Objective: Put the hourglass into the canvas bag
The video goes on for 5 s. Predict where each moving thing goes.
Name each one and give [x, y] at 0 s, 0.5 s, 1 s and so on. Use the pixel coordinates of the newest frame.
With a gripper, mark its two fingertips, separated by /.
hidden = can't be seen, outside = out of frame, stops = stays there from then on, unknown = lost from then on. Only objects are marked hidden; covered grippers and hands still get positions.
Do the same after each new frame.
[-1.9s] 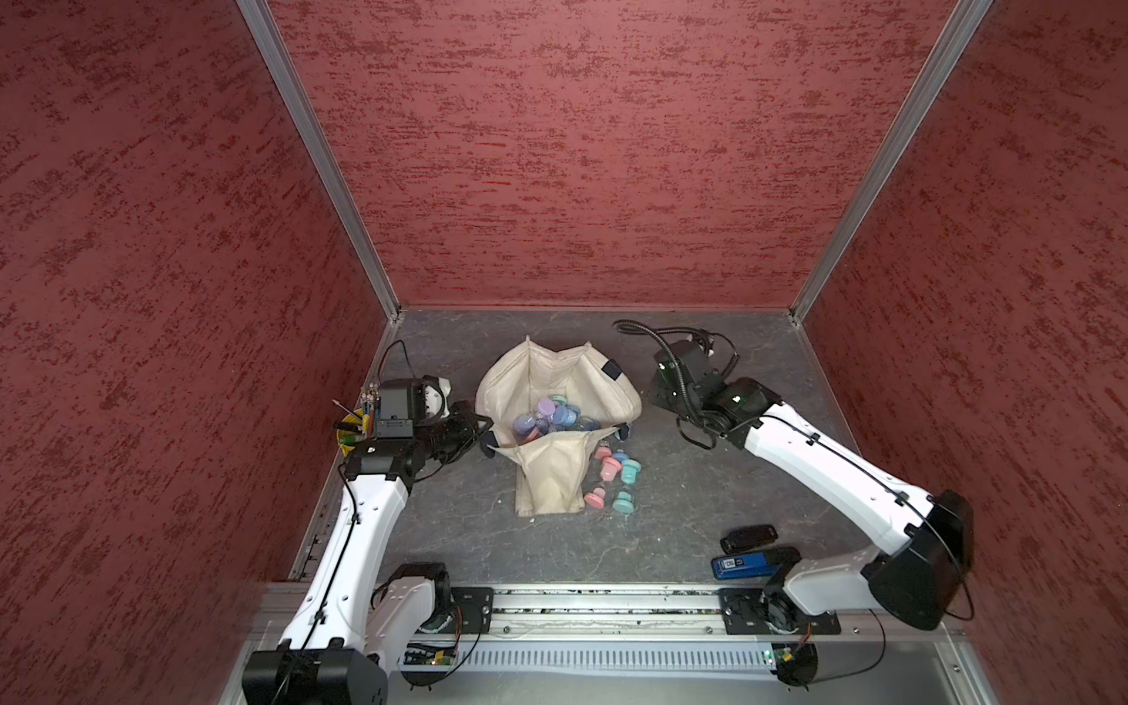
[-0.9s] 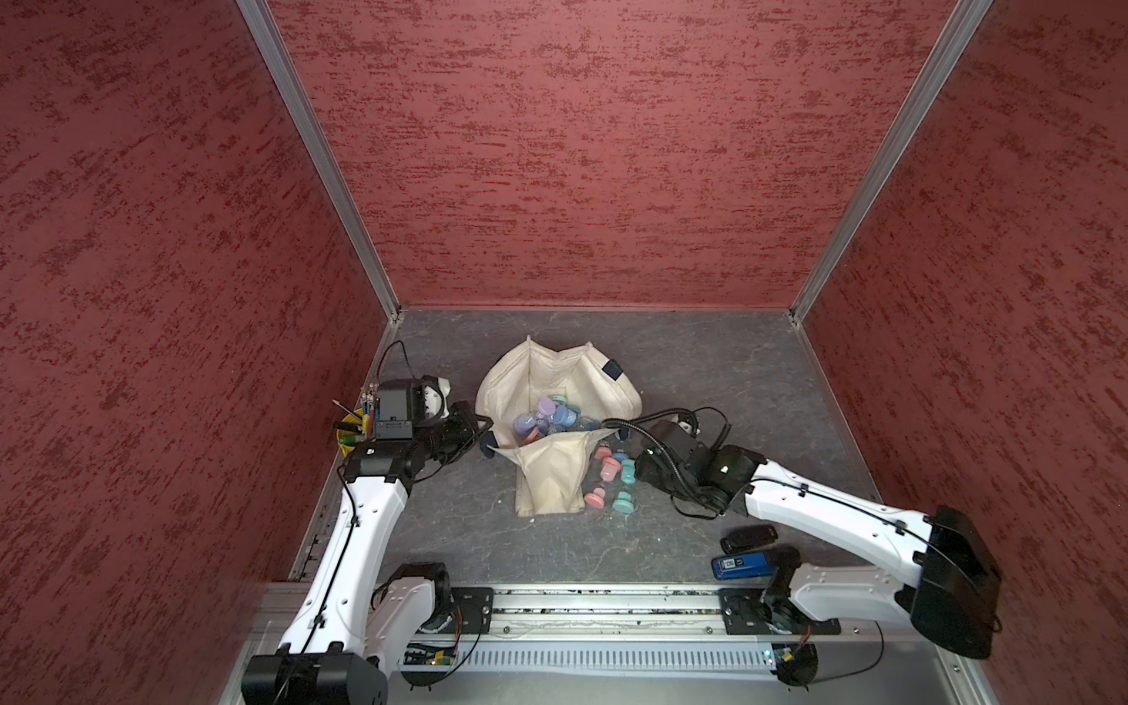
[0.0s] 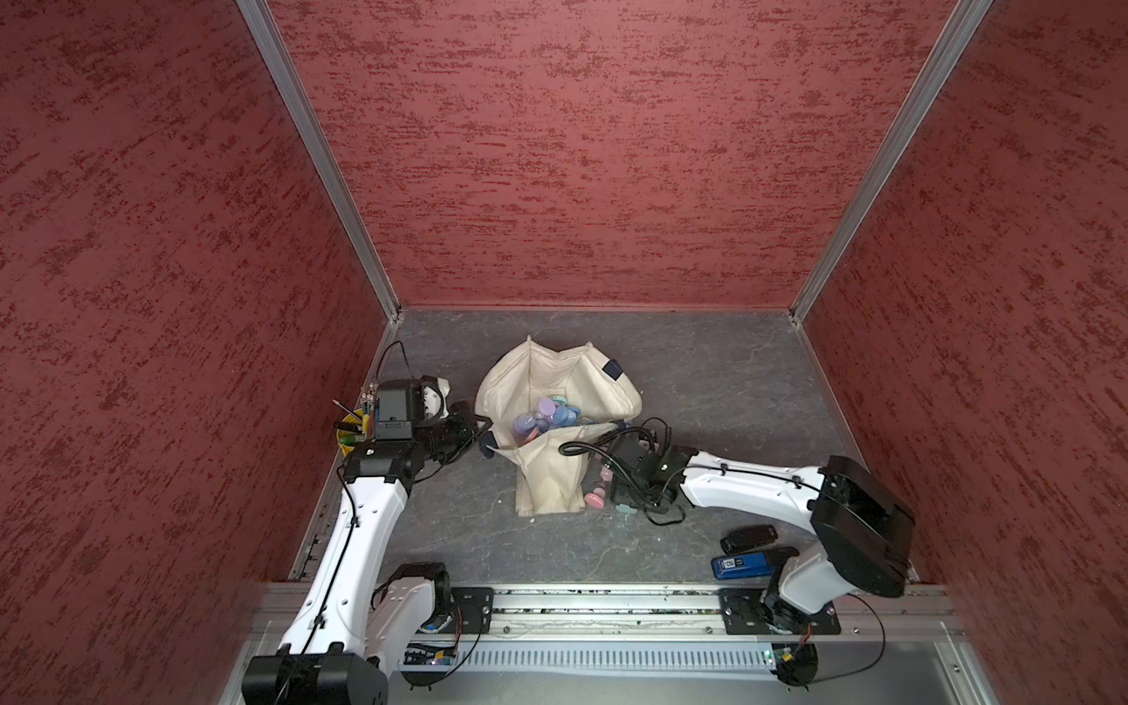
teal hourglass: [628, 486] [633, 488] [634, 488] hidden hidden [652, 393] [632, 372] [595, 356] [567, 360] [544, 375] [538, 381]
robot's right gripper: [615, 492]/[644, 497] [622, 493]/[644, 497] [625, 493]/[642, 496] [646, 458]/[663, 463] [644, 416]/[661, 421] [642, 409]/[659, 415] [616, 370]/[633, 375] [574, 358]/[591, 361] [552, 364]/[569, 365] [533, 390]/[550, 388] [528, 392]/[546, 390]

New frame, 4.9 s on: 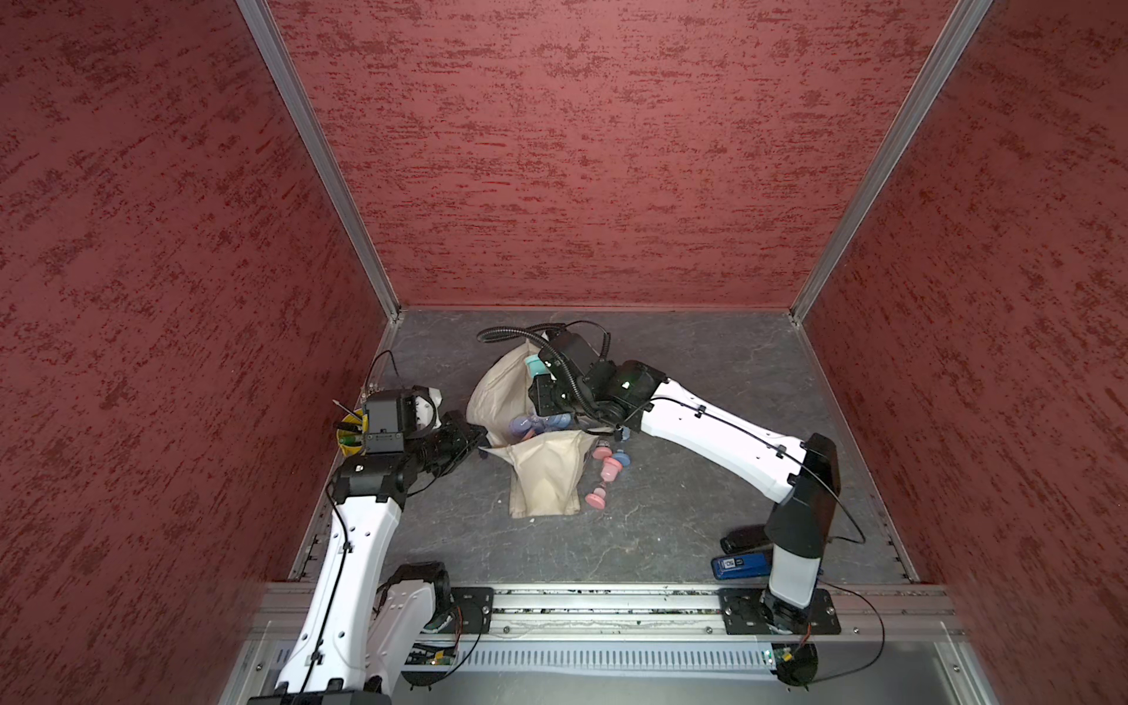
teal hourglass: [539, 379] [531, 390] hidden [513, 428] [513, 429] [513, 429] [513, 430] [512, 423] [510, 425] stops
robot's right gripper: [531, 392]/[548, 389] [529, 405]/[546, 403] [523, 408]/[540, 406] [519, 408]/[543, 406] [531, 376]/[557, 376] [616, 379]/[643, 384] [623, 400]/[642, 404] [610, 372]/[611, 372] [600, 380]/[601, 380] [595, 381]/[612, 384] [624, 363]/[650, 370]

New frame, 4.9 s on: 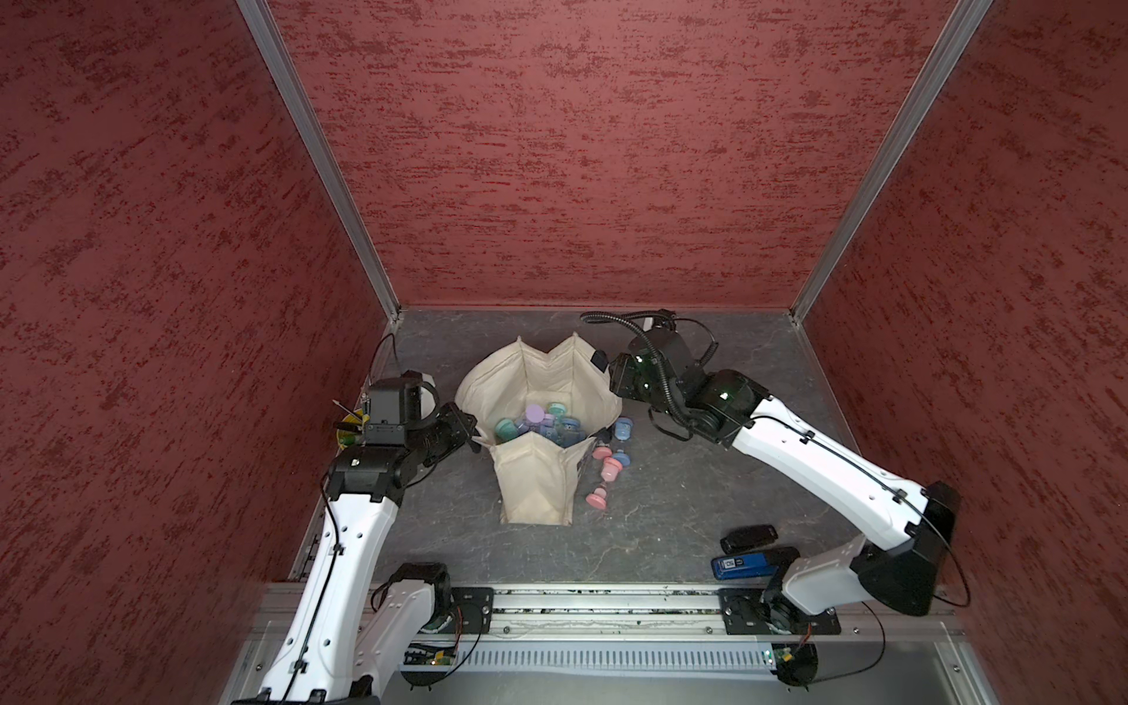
blue hourglass: [622, 442] [622, 442] [622, 442] [622, 442] [626, 446] [633, 449] [635, 448] [634, 448] [634, 449] [643, 450] [655, 452]
robot's right gripper: [612, 364]/[638, 370] [653, 399]/[677, 408] [631, 424]/[655, 433] [618, 423]/[645, 433] [619, 425]/[642, 433] [637, 430]/[657, 438] [638, 419]/[664, 432] [642, 420]/[667, 435] [635, 430]/[657, 444] [640, 434]/[653, 443] [654, 436]/[667, 443]

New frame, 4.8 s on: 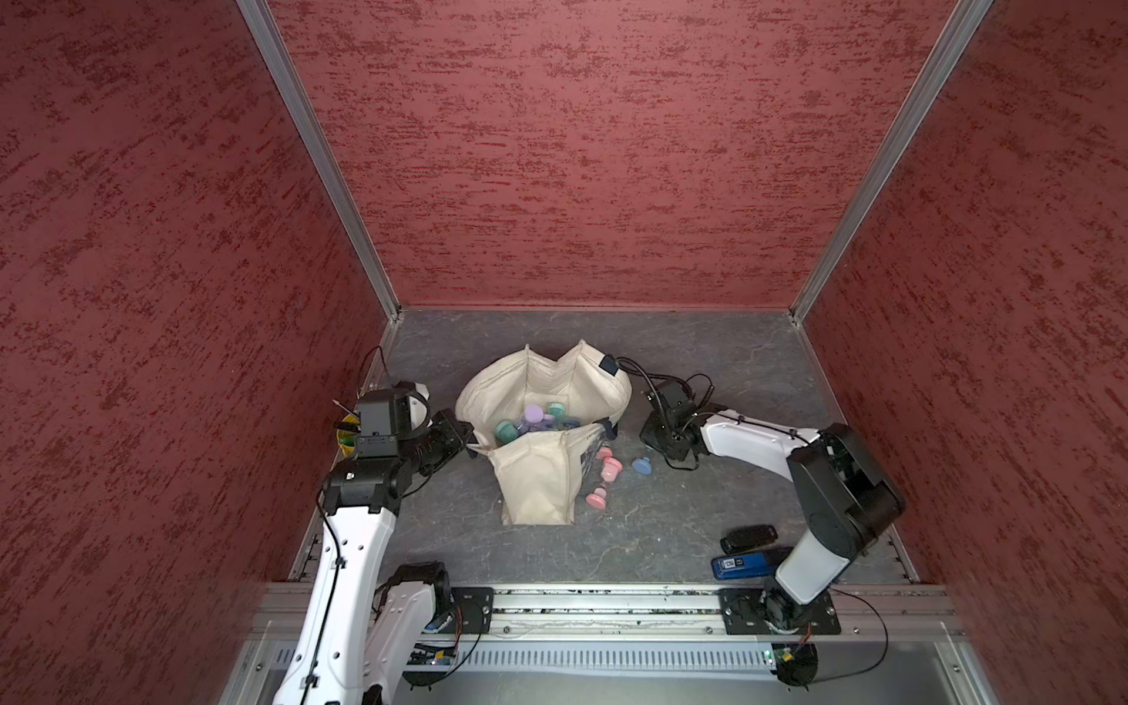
blue hourglass: [649, 451] [662, 453] [668, 454] [675, 447] [667, 385] [607, 369] [550, 374] [548, 381] [547, 388] [544, 399] [542, 412]
robot's right gripper: [647, 435]/[659, 443] [664, 438]/[677, 445] [665, 439]/[683, 448] [674, 433]/[688, 440] [665, 364]/[680, 372] [598, 348]/[615, 351] [536, 354]/[555, 354] [536, 360]/[554, 359] [533, 366]/[551, 365] [534, 401]/[551, 398] [528, 431]/[545, 427]

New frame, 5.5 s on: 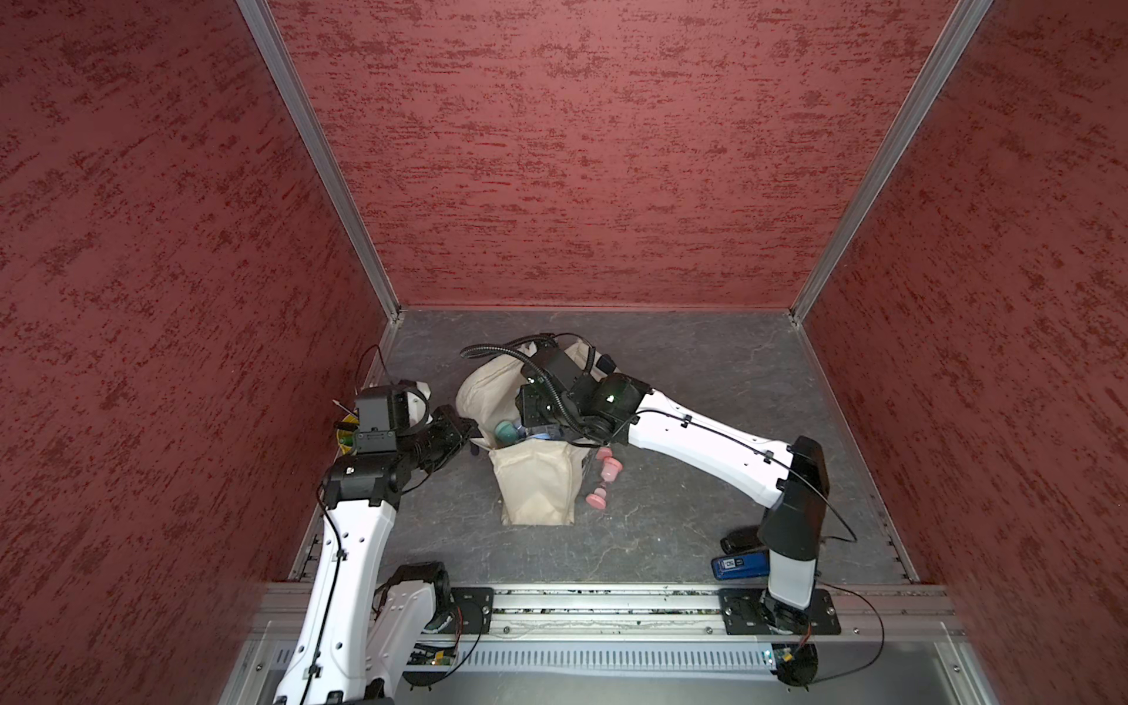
blue hourglass: [539, 423] [545, 425] [561, 425] stops
pink hourglass: [603, 441] [603, 441] [603, 441] [603, 441] [603, 441] [603, 441] [603, 441] [603, 441] [604, 440] [620, 440] [654, 450]
robot's right gripper: [519, 399]/[537, 397] [521, 406]/[542, 405] [530, 383]/[557, 383] [648, 375]/[669, 383] [649, 412]/[664, 421] [626, 423]/[640, 430] [607, 418]/[626, 428] [596, 416]/[620, 426] [597, 420]/[618, 427] [613, 425]/[627, 430] [652, 436]/[667, 441]

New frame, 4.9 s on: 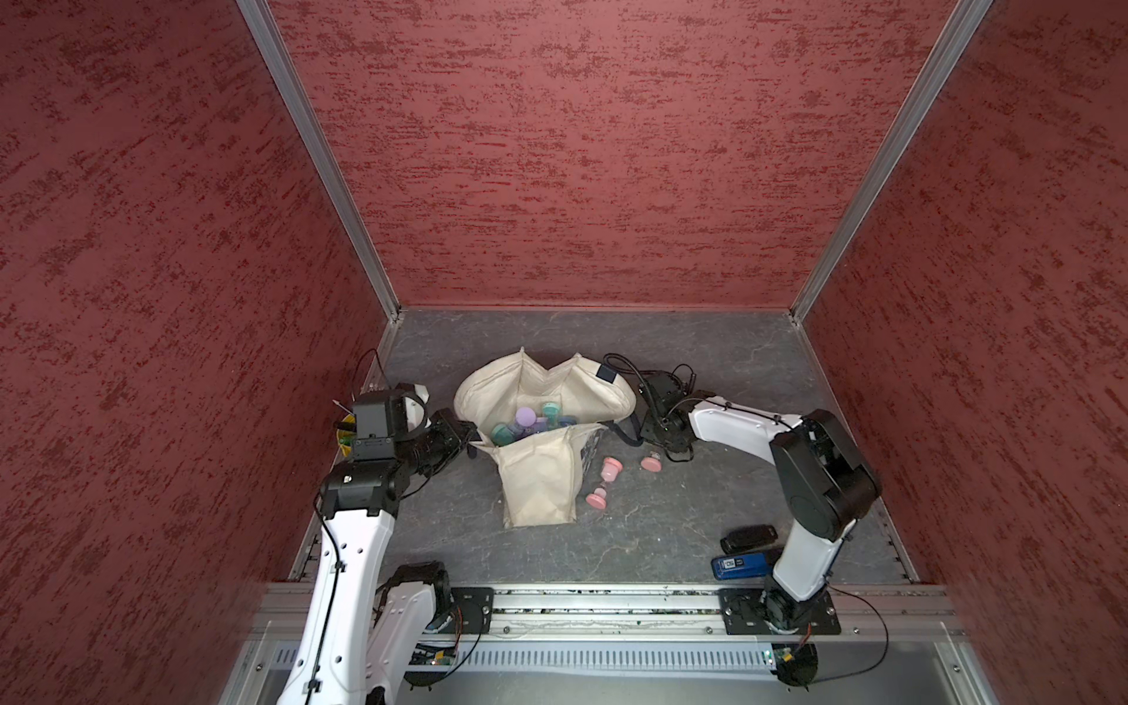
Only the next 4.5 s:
robot's right gripper: [649, 435]/[664, 440] [653, 438]/[679, 447] [650, 413]/[683, 426] [655, 392]/[691, 410] [694, 392]/[730, 414] [695, 377]/[732, 402] [661, 442]/[692, 459] [658, 456]/[681, 469] [659, 459]/[673, 466] [667, 446]/[681, 455]

